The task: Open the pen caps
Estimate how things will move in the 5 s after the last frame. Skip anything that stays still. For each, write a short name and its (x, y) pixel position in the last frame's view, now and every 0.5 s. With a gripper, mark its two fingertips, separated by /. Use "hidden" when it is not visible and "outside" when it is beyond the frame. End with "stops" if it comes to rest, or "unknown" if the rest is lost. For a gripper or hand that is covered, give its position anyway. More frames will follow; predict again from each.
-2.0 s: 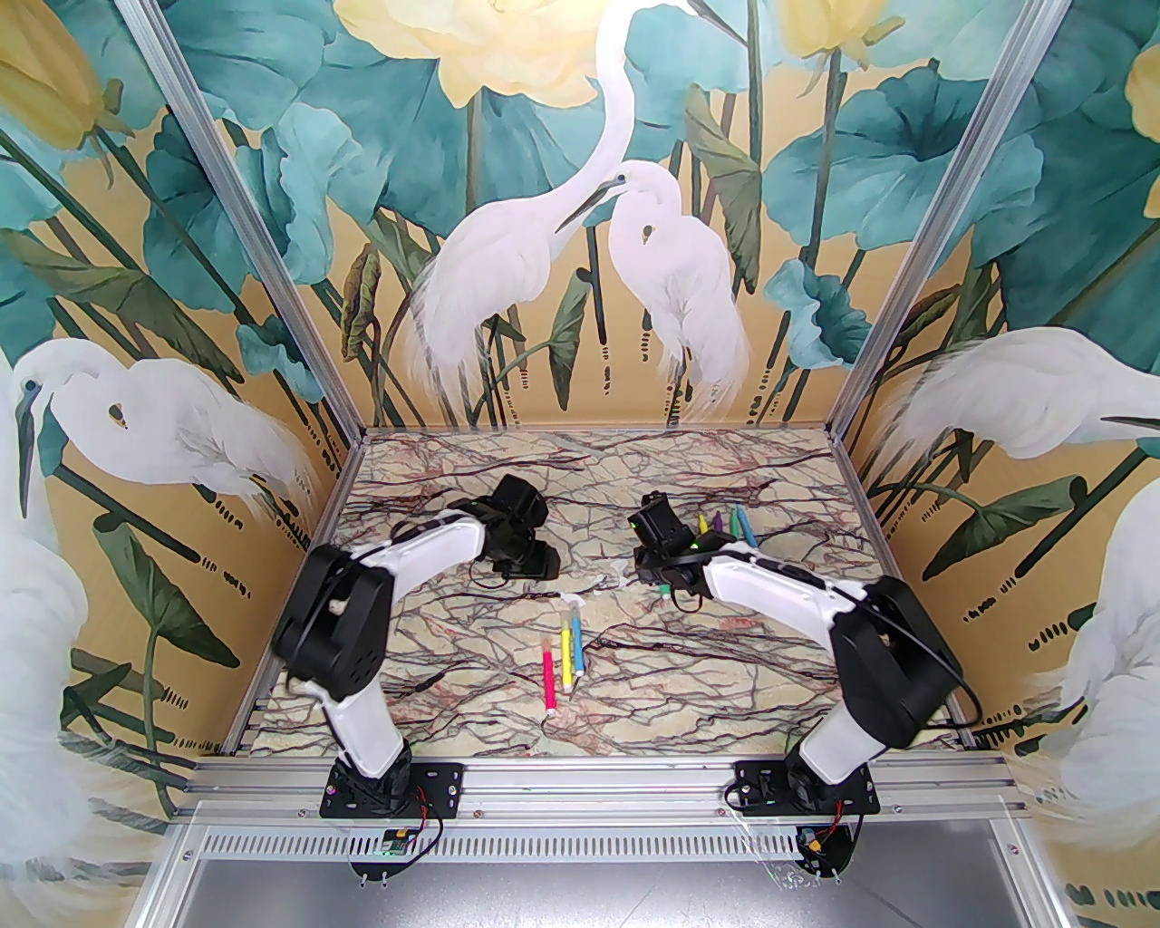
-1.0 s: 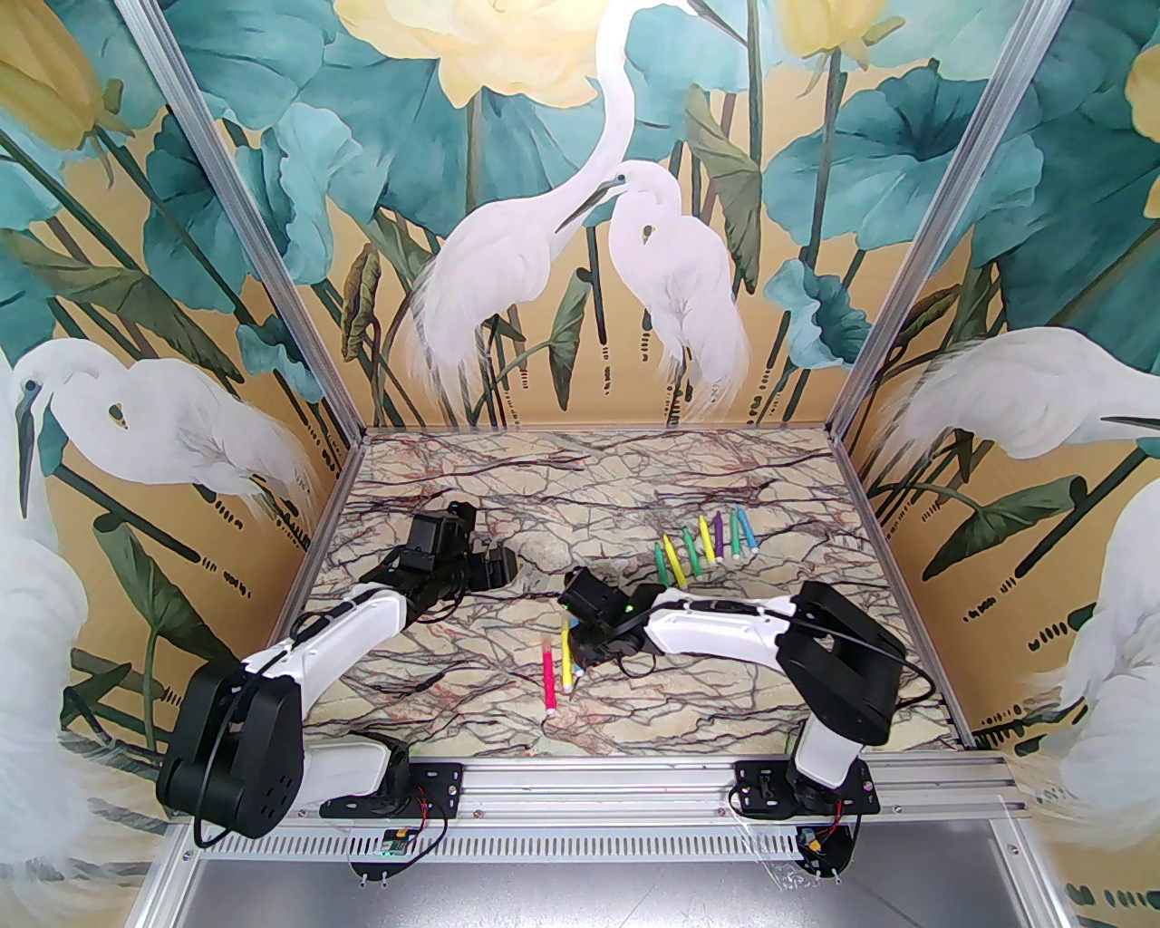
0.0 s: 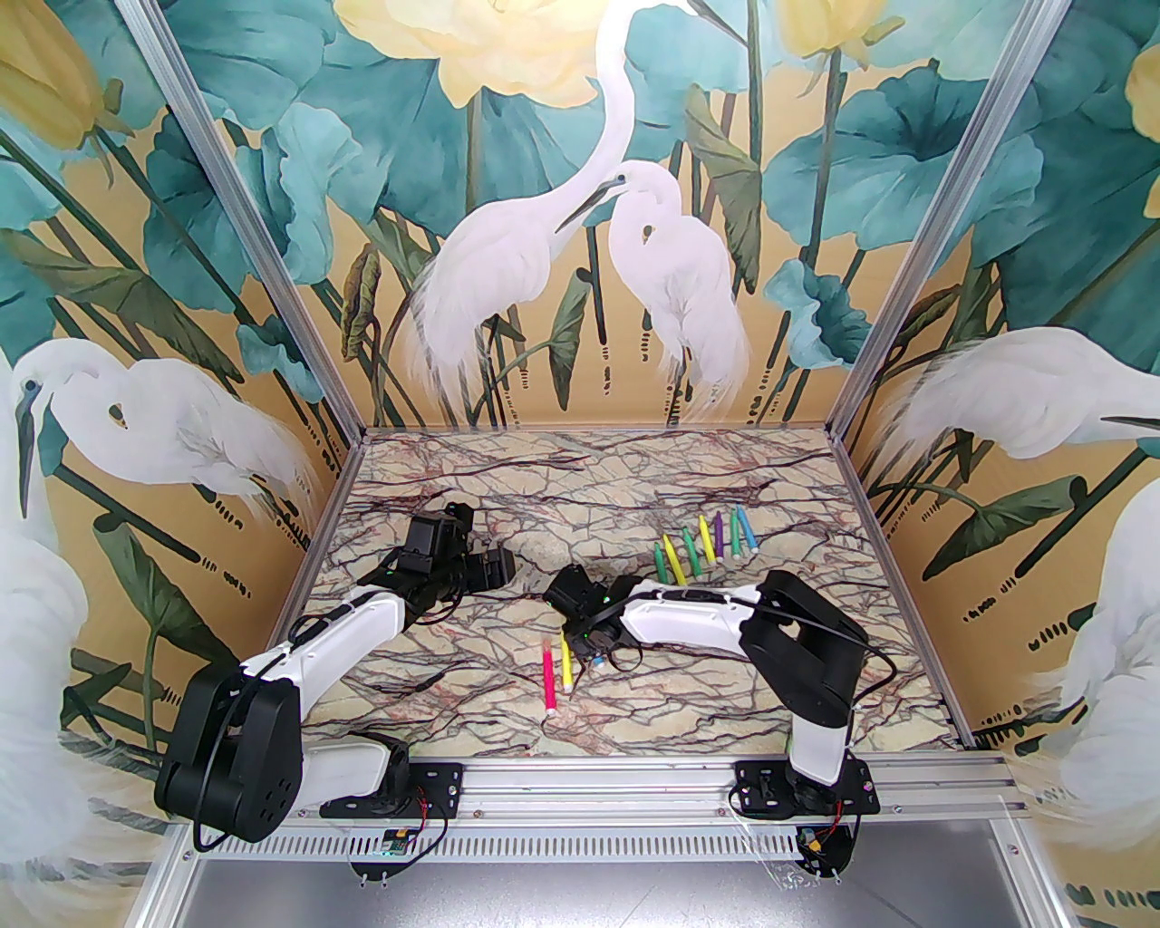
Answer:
blue highlighter pen: (584, 633) (584, 631) (600, 613) (616, 590) (620, 581) (598, 578) (578, 571) (571, 564) (571, 564) (571, 559) (571, 552)
left gripper: (513, 578)/(517, 558) (516, 577)/(519, 557) (529, 573)/(531, 553) (572, 567)/(573, 549) (609, 566)/(609, 550) (621, 561)/(621, 550) (606, 541)/(606, 534) (580, 522)/(580, 514) (563, 530)/(565, 522) (555, 538)/(557, 530) (554, 546)/(556, 538)
right gripper: (584, 647)/(593, 643) (584, 646)/(593, 642) (599, 627)/(608, 623) (616, 605)/(625, 600) (621, 598)/(630, 593) (621, 598)/(627, 593) (618, 600)/(624, 594) (612, 599)/(617, 594) (590, 588)/(596, 583) (586, 574)/(591, 568) (590, 556)/(596, 550)

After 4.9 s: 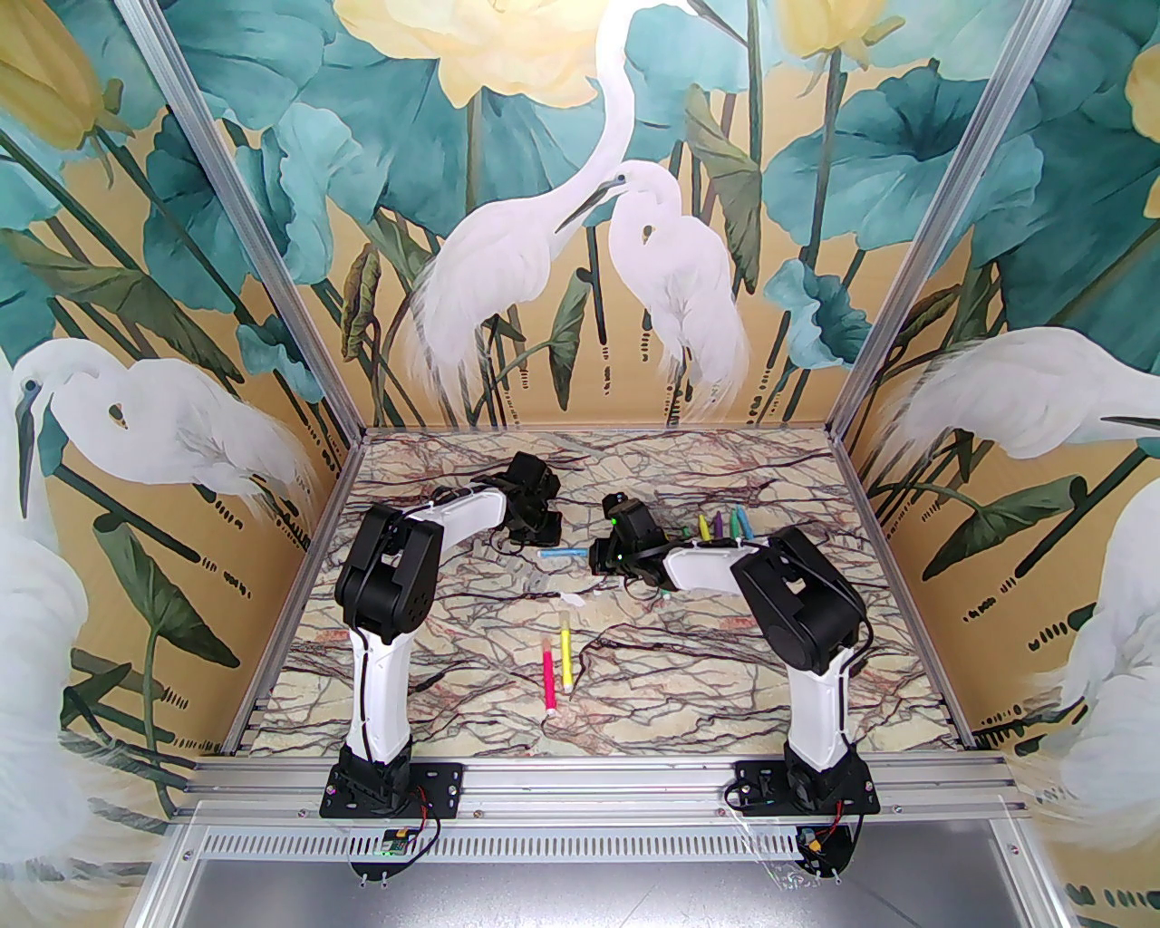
blue highlighter pen: (571, 553) (576, 551) (588, 559) (589, 560) (589, 560) (589, 560) (589, 559) (589, 556) (592, 556) (595, 548) (594, 542)
left gripper: (553, 544)/(555, 536) (561, 553)/(563, 546) (577, 561)/(579, 554) (570, 564)/(572, 556) (554, 543)/(556, 528) (534, 553)/(535, 535) (525, 562)/(525, 543) (524, 566)/(524, 546) (529, 563)/(529, 543) (542, 558)/(542, 539) (569, 546)/(568, 529)

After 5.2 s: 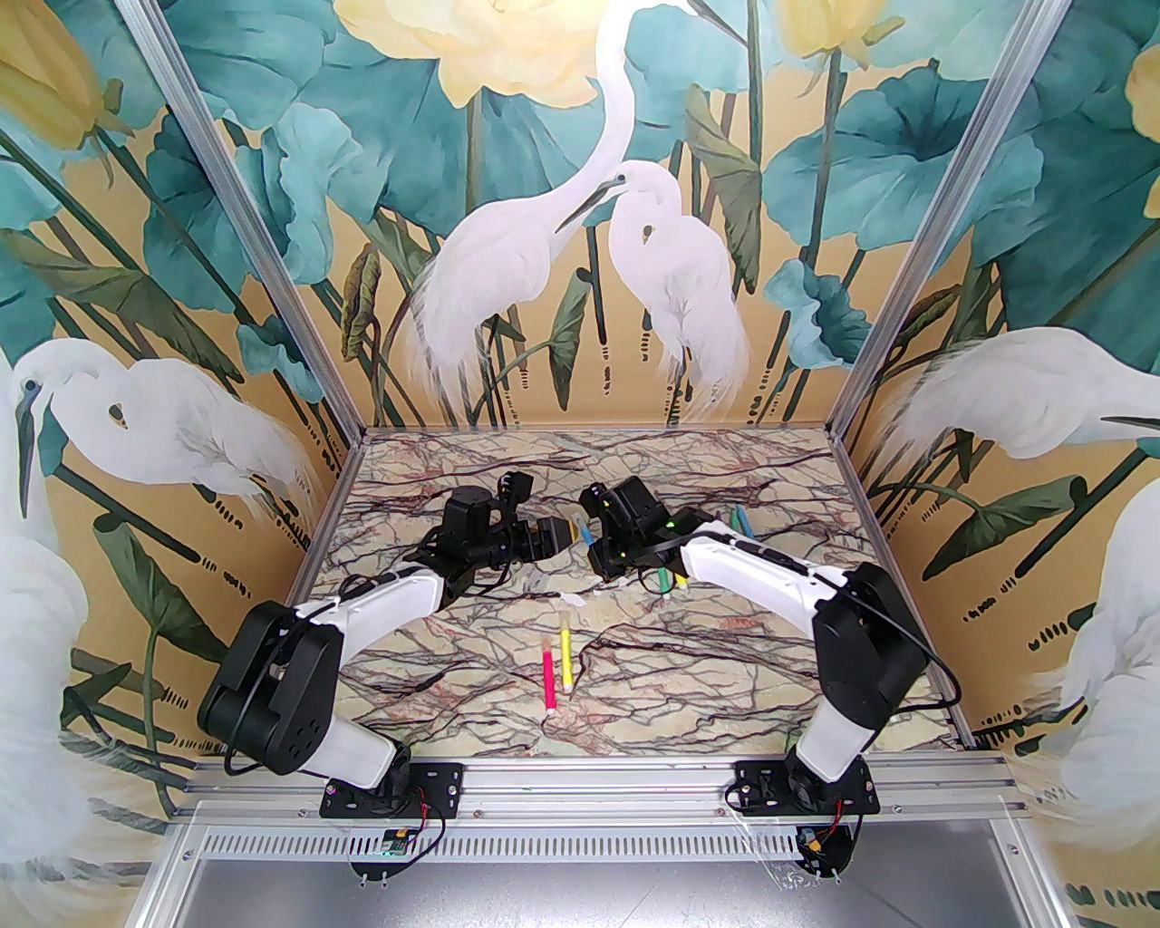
blue highlighter pen: (593, 542) (590, 543) (591, 544) (592, 542) (594, 540) (597, 542) (598, 543) (600, 544) (609, 563) (618, 579) (630, 584)
left gripper: (582, 540)/(580, 524) (588, 528)/(586, 513) (589, 524)/(587, 511) (591, 524)/(589, 511) (592, 522)/(591, 511) (597, 519)/(595, 511) (600, 517)/(598, 510) (603, 517)/(601, 509) (608, 530)/(608, 522) (606, 533)/(606, 526) (592, 526)/(592, 518)
right gripper: (593, 560)/(602, 555) (591, 562)/(600, 556) (592, 562)/(601, 556) (593, 565)/(603, 559) (594, 563)/(605, 557) (597, 563)/(608, 558) (598, 565)/(609, 560) (600, 566)/(610, 560) (607, 579)/(618, 573) (618, 593)/(629, 588) (629, 598)/(640, 593)

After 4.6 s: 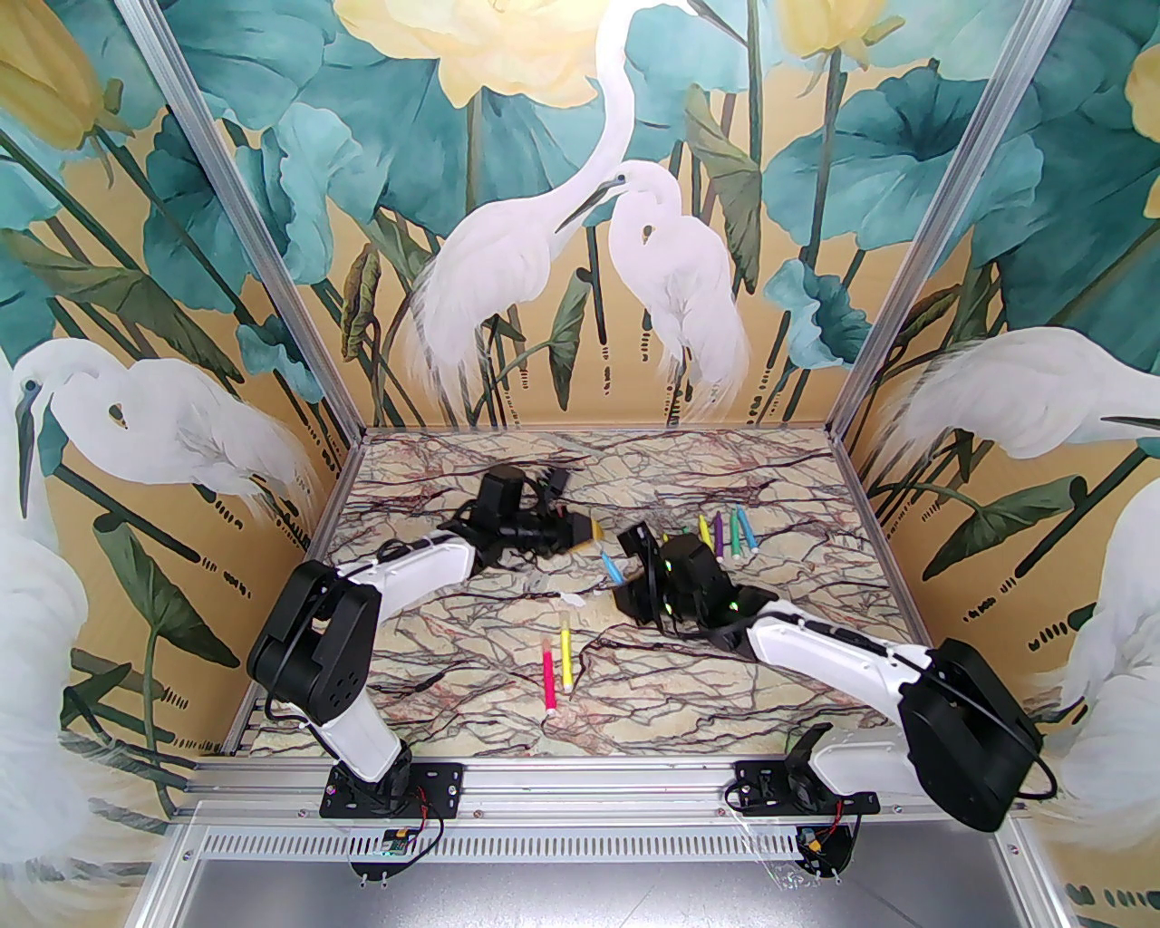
blue highlighter pen: (620, 582) (633, 584) hidden hidden hidden hidden hidden (652, 576) stops
clear pen cap: (598, 531) (585, 522) hidden hidden hidden hidden hidden (556, 584) (556, 584) hidden hidden
left gripper: (605, 533)/(605, 526) (589, 524)/(589, 517) (576, 535)/(577, 528) (567, 559)/(570, 553) (558, 584)/(562, 578) (558, 584)/(563, 578) (558, 583)/(572, 572) (565, 574)/(573, 557) (531, 579)/(535, 559) (515, 580)/(518, 560) (507, 578)/(511, 558)
right gripper: (620, 596)/(631, 591) (632, 599)/(642, 593) (638, 597)/(649, 592) (642, 591)/(652, 587) (645, 585)/(654, 582) (645, 586)/(655, 581) (639, 585)/(658, 578) (620, 589)/(638, 582) (573, 638)/(592, 631) (555, 663)/(575, 657) (558, 667)/(575, 660)

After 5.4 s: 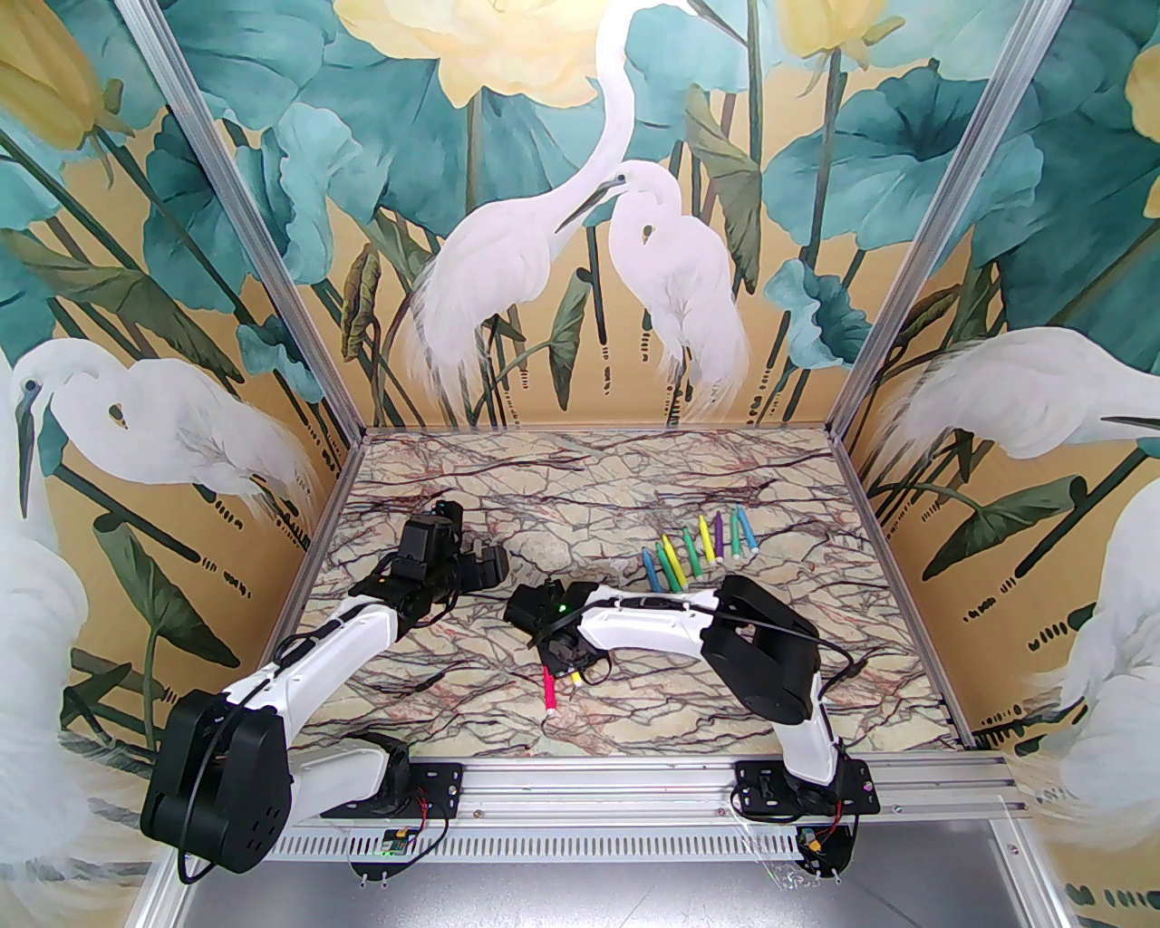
yellow highlighter pen: (565, 652) (582, 640) (596, 624) (603, 603) (607, 591) (605, 590) (604, 589) (605, 586) (610, 585) (620, 606) (641, 606)
clear pen cap: hidden hidden hidden hidden (598, 566) (596, 566) (595, 566) (594, 561) (599, 559) (592, 531) (585, 521)
left gripper: (506, 576)/(509, 556) (525, 572)/(526, 552) (551, 569)/(551, 550) (589, 568)/(589, 550) (611, 566)/(611, 550) (612, 562)/(612, 547) (613, 559)/(613, 544) (614, 554)/(614, 542) (617, 551)/(617, 543) (605, 528)/(605, 521) (592, 523)/(592, 516)
right gripper: (564, 667)/(575, 662) (581, 656)/(592, 650) (594, 641)/(605, 636) (602, 622)/(612, 617) (607, 611)/(616, 605) (606, 611)/(615, 605) (605, 611)/(614, 605) (604, 611)/(614, 604) (608, 609)/(619, 602) (619, 628)/(630, 621) (640, 627)/(650, 622)

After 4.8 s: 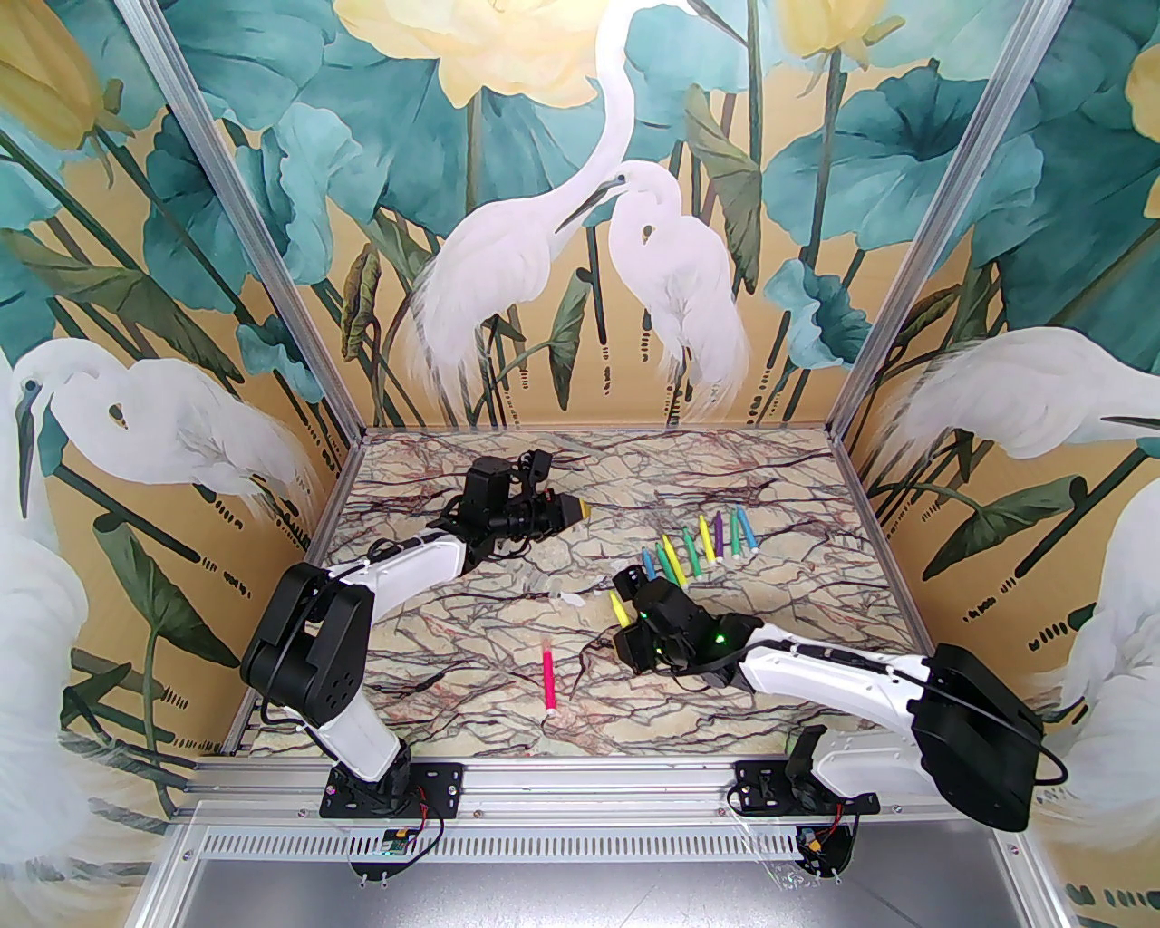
yellow highlighter pen: (627, 622) (659, 585) (645, 580) (638, 582) (638, 585) hidden hidden hidden hidden (638, 585) (638, 585)
clear pen cap: (585, 511) (585, 535) hidden hidden hidden hidden hidden (569, 585) stops
left gripper: (594, 511)/(594, 504) (588, 541)/(588, 534) (576, 582)/(580, 575) (573, 589)/(576, 582) (567, 591)/(582, 582) (556, 587)/(566, 574) (544, 583)/(551, 566) (530, 580)/(533, 560) (504, 580)/(504, 560) (489, 580)/(488, 560) (489, 580)/(488, 560)
right gripper: (627, 642)/(638, 636) (655, 606)/(666, 603) (643, 594)/(652, 591) (634, 593)/(643, 589) (631, 594)/(647, 587) (615, 607)/(633, 600) (600, 620)/(619, 613) (581, 638)/(602, 631) (552, 672)/(573, 666) (536, 694)/(554, 688) (538, 696)/(551, 691)

